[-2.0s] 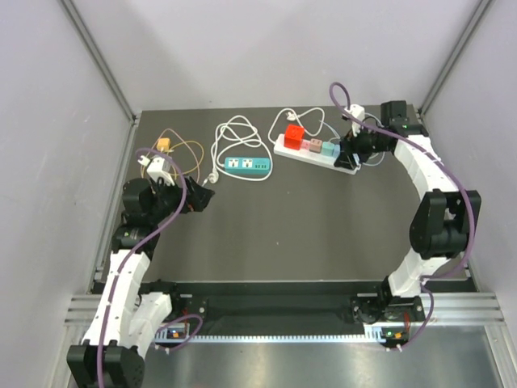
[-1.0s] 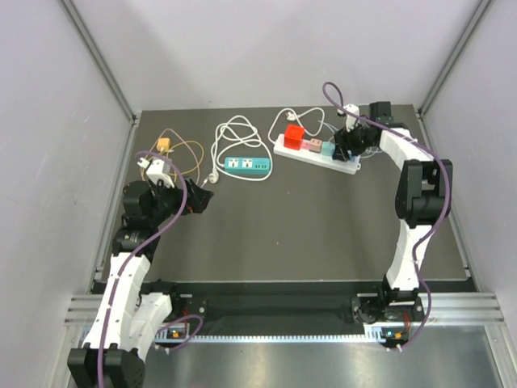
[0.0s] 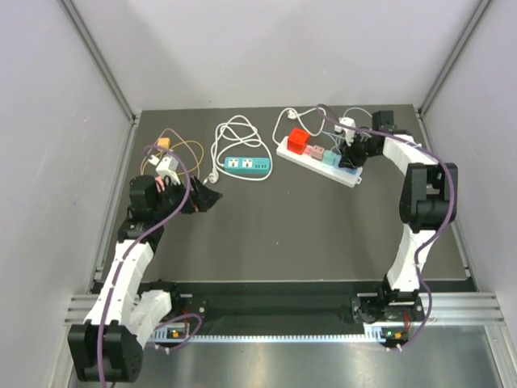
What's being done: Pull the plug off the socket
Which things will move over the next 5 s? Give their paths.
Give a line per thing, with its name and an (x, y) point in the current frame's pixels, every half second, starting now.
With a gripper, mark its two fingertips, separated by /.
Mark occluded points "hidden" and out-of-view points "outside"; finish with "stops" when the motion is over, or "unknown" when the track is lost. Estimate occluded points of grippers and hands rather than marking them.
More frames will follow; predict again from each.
white power strip: (319, 162) (316, 185) (310, 196) stops
light blue charger with cable: (339, 161) (334, 187) (327, 199) (325, 200) (324, 201) (326, 192) (333, 178) (385, 133) (462, 76) (409, 119) (388, 154)
teal charger with cable: (329, 158) (325, 181) (319, 193) stops
pinkish-brown plug adapter: (317, 152) (316, 172) (310, 183) stops
red cube adapter: (298, 141) (302, 156) (298, 163) stops
robot's left gripper: (203, 195)/(221, 194) (241, 205)/(255, 200) (289, 216)/(296, 212) (309, 202)/(309, 202) (310, 203)/(310, 203) (309, 202)/(314, 199) (307, 204)/(307, 204) (288, 198)/(297, 197) (244, 179)/(266, 182) (233, 198)/(255, 201) (235, 211)/(255, 213)
robot's right gripper: (340, 165)/(343, 161) (338, 194)/(342, 191) (324, 202)/(329, 200) (323, 203)/(328, 201) (323, 204)/(328, 202) (322, 194)/(328, 191) (332, 183)/(336, 178) (383, 137)/(390, 132) (459, 80)/(470, 76) (407, 119)/(414, 117) (385, 153)/(390, 153)

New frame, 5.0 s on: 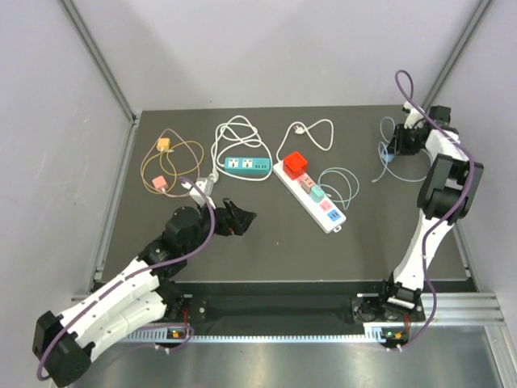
robot's left gripper: (235, 211)/(255, 213) (230, 221)/(249, 223) (231, 225)/(249, 226) (233, 226)/(250, 226) (237, 227)/(254, 227) (241, 226)/(257, 225) (258, 218)/(267, 216) (299, 192)/(299, 192) (300, 188)/(300, 188) stops
robot's right gripper: (385, 153)/(390, 153) (387, 150)/(409, 147) (365, 162)/(379, 145) (315, 184)/(330, 169) (307, 190)/(323, 177) (309, 194)/(318, 188) (311, 194)/(316, 190) (311, 195)/(315, 191) (311, 197)/(315, 193) (312, 197)/(316, 192) (311, 189)/(315, 184)

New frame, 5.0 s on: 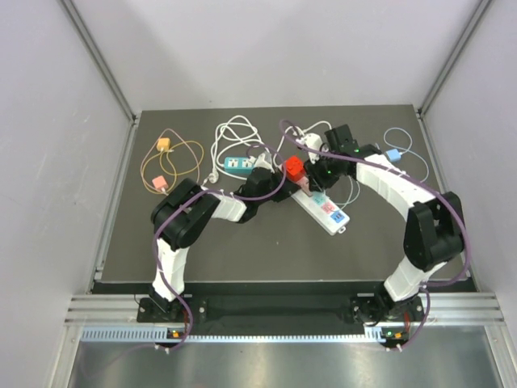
teal charger with cable: (317, 191) (325, 169) (356, 129) hidden hidden hidden (389, 160) (384, 167) (381, 170) hidden (381, 170)
robot's left gripper: (297, 188)/(299, 187) (297, 189)/(297, 189) (286, 190)/(294, 188) (259, 194)/(272, 196) (232, 203)/(251, 205) (231, 212)/(250, 214) (235, 223)/(251, 224) (236, 224)/(252, 226) (238, 226)/(253, 228) (241, 227)/(255, 227) (246, 226)/(258, 225)
robot's right gripper: (311, 189)/(315, 184) (319, 167)/(324, 163) (360, 102)/(368, 97) (410, 51)/(421, 46) (465, 15)/(478, 12) (405, 99)/(413, 96) (387, 147)/(393, 146) (381, 149)/(404, 145) (353, 157)/(365, 139) (307, 190)/(321, 172) (302, 191)/(311, 181)

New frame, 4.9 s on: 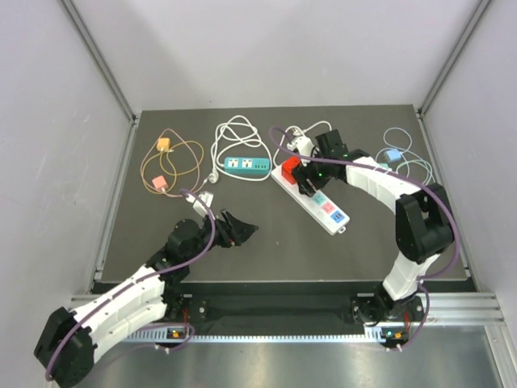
pinkish-brown plug adapter: (308, 188) (308, 188) (309, 188) (309, 188) (309, 188) (309, 188) (312, 180) (330, 165) (367, 148) (375, 152) (370, 156)
robot's left gripper: (244, 227)/(257, 226) (254, 225)/(264, 223) (291, 205)/(291, 205) (299, 189)/(299, 189) (299, 191)/(300, 190) (299, 191)/(301, 189) (298, 191)/(301, 189) (297, 192)/(304, 189) (285, 205)/(297, 203) (251, 202)/(269, 203) (226, 216)/(247, 216)
robot's right gripper: (301, 191)/(312, 179) (305, 187)/(309, 183) (305, 187)/(308, 183) (304, 187)/(308, 183) (304, 187)/(308, 183) (305, 187)/(308, 183) (307, 177)/(311, 173) (324, 161)/(328, 158) (370, 141)/(376, 140) (372, 148)/(377, 148) (365, 144)/(386, 143)

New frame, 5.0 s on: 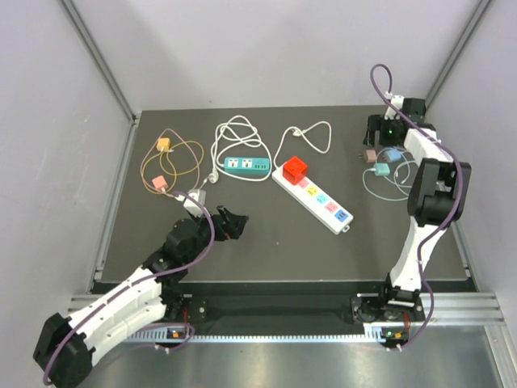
robot's left gripper: (226, 216)/(247, 216) (226, 220)/(248, 219) (238, 223)/(256, 221) (245, 221)/(262, 220) (263, 217)/(272, 216) (293, 198)/(294, 198) (306, 193)/(307, 193) (305, 192)/(307, 190) stops
robot's right gripper: (365, 143)/(386, 142) (316, 168)/(327, 149) (290, 167)/(306, 150) (285, 177)/(301, 161) (288, 175)/(299, 165) (287, 174)/(298, 165) (286, 173)/(297, 165) (286, 173)/(297, 165) (287, 172)/(299, 164) (292, 176)/(304, 167) (295, 173)/(309, 167)

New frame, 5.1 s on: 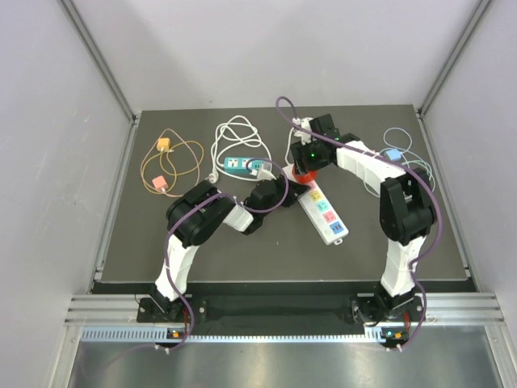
red cube adapter: (304, 171) (310, 168) (311, 166) (299, 153) (315, 139) (371, 133) (374, 137) (378, 140) (382, 142) stops
robot's left gripper: (306, 189)/(308, 187) (308, 187)/(311, 184) (311, 185)/(315, 182) (311, 188)/(315, 186) (304, 192)/(315, 186) (268, 197)/(286, 197) (224, 212)/(247, 211) (213, 225)/(236, 223) (211, 226)/(234, 224) (194, 213)/(219, 207) (159, 191)/(192, 189)
robot's right gripper: (297, 172)/(311, 166) (303, 169)/(317, 165) (304, 167)/(317, 163) (290, 154)/(304, 147) (311, 137)/(326, 130) (363, 132)/(379, 129) (365, 134)/(380, 132) (371, 135)/(391, 132) (376, 129)/(403, 125) (400, 153)/(434, 151) (411, 176)/(448, 181)

